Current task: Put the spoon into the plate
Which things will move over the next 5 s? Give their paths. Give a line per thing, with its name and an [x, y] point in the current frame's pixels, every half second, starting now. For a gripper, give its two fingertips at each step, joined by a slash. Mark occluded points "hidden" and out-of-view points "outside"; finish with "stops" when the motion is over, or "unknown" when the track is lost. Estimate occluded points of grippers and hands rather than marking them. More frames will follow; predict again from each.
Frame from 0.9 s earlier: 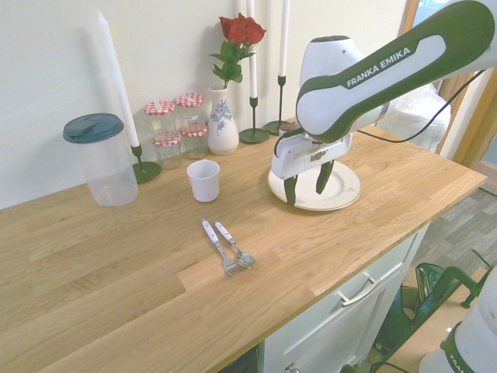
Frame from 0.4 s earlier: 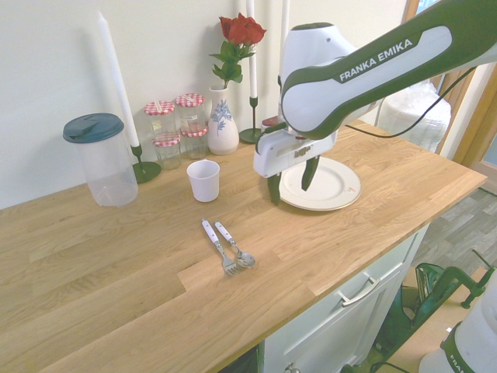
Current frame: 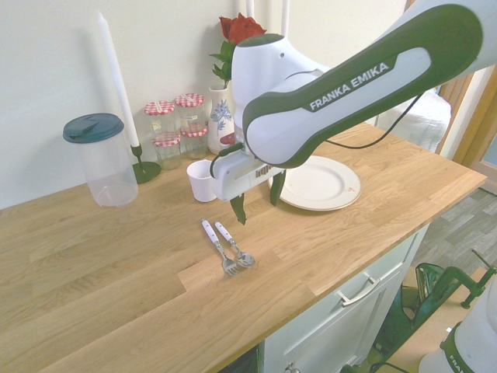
white-handled spoon: [235, 246] [235, 246] [235, 246] [235, 246] [236, 246] [241, 245] [246, 245] [247, 244] [268, 196] [313, 165] [319, 169]
robot gripper: [244, 225]/[274, 206] [229, 239]/[258, 221] [223, 235]/[253, 218] [223, 239]/[254, 222] [223, 238]/[252, 223] [226, 235]/[245, 226] [230, 232]/[237, 228] [230, 231]/[235, 228] [252, 183]/[257, 180] [297, 156]/[303, 154] [304, 159]/[310, 157]

